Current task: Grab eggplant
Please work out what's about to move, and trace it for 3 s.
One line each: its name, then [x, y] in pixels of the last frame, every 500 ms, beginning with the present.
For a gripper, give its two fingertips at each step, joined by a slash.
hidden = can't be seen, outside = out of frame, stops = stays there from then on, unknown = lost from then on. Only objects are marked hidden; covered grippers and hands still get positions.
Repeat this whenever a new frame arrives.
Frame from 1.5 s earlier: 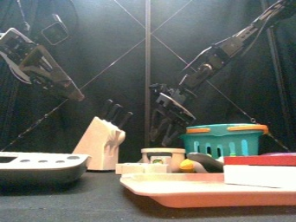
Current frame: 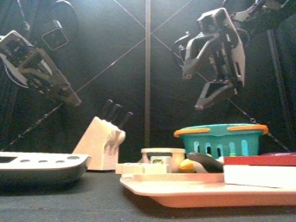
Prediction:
right gripper: [186, 77]/[198, 108] [221, 87]/[235, 113] outside outside outside outside [294, 160]/[292, 158]

